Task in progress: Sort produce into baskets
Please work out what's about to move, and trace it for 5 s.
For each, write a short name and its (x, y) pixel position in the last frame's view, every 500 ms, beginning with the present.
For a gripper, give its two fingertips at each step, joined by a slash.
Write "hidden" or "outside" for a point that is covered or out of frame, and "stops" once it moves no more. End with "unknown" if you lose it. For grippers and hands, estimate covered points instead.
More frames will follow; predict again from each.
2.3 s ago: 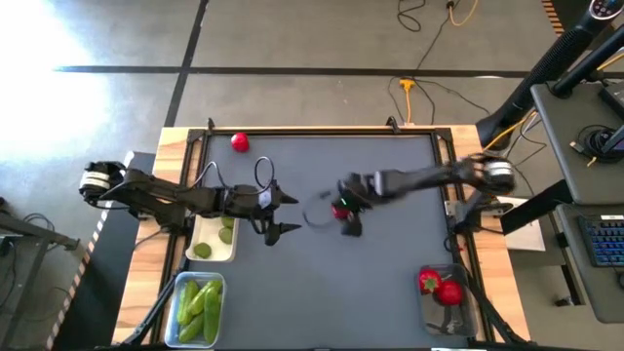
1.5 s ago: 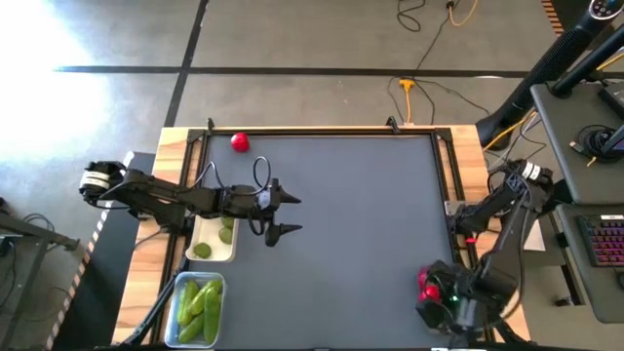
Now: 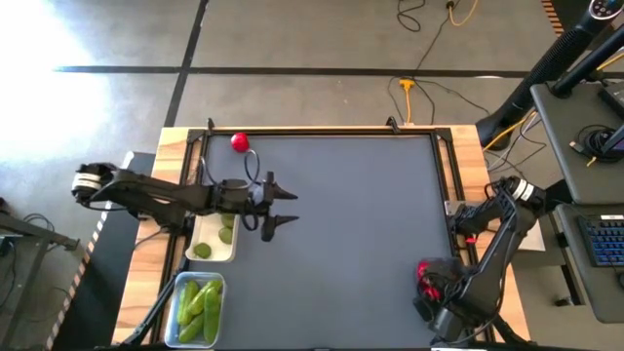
red round fruit: (240, 142) (240, 142) (240, 142) (240, 142) (240, 142) (241, 143) (240, 143) hidden (258, 142) (250, 152) (252, 157)
robot's left gripper: (300, 199)/(300, 217) (264, 173)/(270, 185) (237, 146)/(247, 154) (230, 140)/(241, 148) (233, 139)/(244, 148) (225, 137)/(232, 141) (225, 137)/(228, 139) (234, 143)/(237, 144) (245, 133)/(248, 134) (246, 142)/(248, 143) (245, 143)/(247, 145)
robot's right gripper: (433, 301)/(454, 288) (382, 267)/(396, 247) (349, 251)/(357, 227) (351, 252)/(360, 228) (352, 252)/(361, 229) (353, 252)/(362, 229) stops

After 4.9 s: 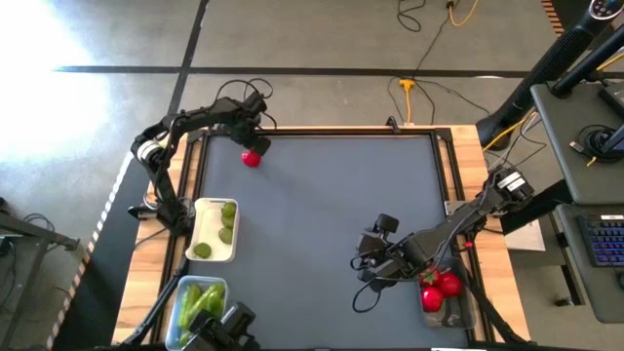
red round fruit: (252, 157) (252, 158) (261, 156) (292, 162) (333, 174) (357, 174) stops
robot's left gripper: (247, 144)/(250, 146) (227, 151)/(230, 152) (242, 155)/(244, 157) (270, 151)/(272, 153) (309, 165)/(310, 168) (305, 172)/(306, 175) (300, 194)/(301, 197) (292, 205)/(293, 209) (306, 215)/(306, 219) (297, 219)/(297, 223) (296, 221)/(296, 225)
robot's right gripper: (357, 254)/(365, 232) (357, 255)/(365, 233) (357, 255)/(365, 233) (357, 255)/(365, 233) (362, 255)/(370, 233) (370, 228)/(381, 208) (360, 193)/(371, 175) (350, 179)/(363, 164) (350, 178)/(363, 165) (346, 183)/(359, 171) (347, 182)/(358, 173)

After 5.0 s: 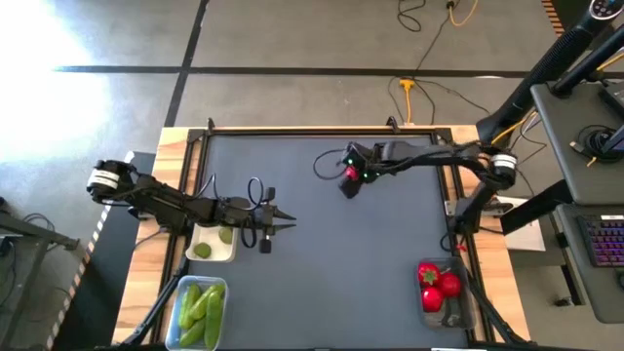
red round fruit: (354, 173) hidden (450, 313) (452, 306) (450, 307) (448, 310) (446, 312) stops
robot's left gripper: (296, 221)/(296, 225) (296, 221)/(296, 225) (297, 221)/(297, 225) (297, 221)/(297, 225) (297, 221)/(297, 225) (297, 221)/(297, 225) (297, 221)/(297, 225) (298, 213)/(298, 217) (298, 208)/(299, 212) stops
robot's right gripper: (347, 182)/(358, 173) (383, 274)/(398, 268) (439, 316)/(459, 311) (447, 316)/(465, 308) (439, 316)/(464, 307) (433, 287)/(459, 281) (415, 249)/(439, 244) (418, 258)/(441, 250) (364, 228)/(382, 214) (324, 190)/(335, 169) (322, 187)/(334, 167)

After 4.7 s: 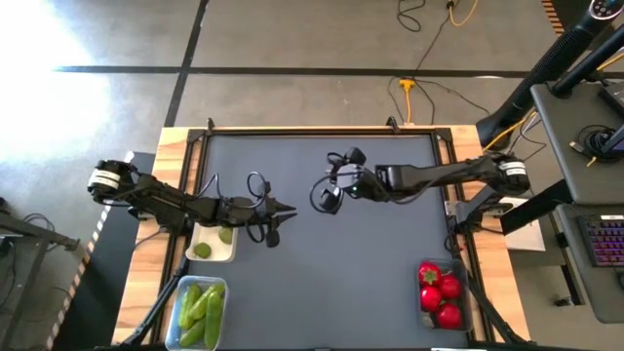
robot's left gripper: (296, 210)/(297, 214) (296, 203)/(296, 207) (279, 196)/(280, 200) (265, 195)/(266, 199) (254, 192)/(254, 196) (249, 201)/(250, 204) (250, 203)/(250, 207) stops
robot's right gripper: (318, 184)/(330, 163) (329, 190)/(338, 169) (352, 196)/(358, 173) (395, 199)/(396, 177) (398, 206)/(399, 183) (393, 209)/(395, 187) stops

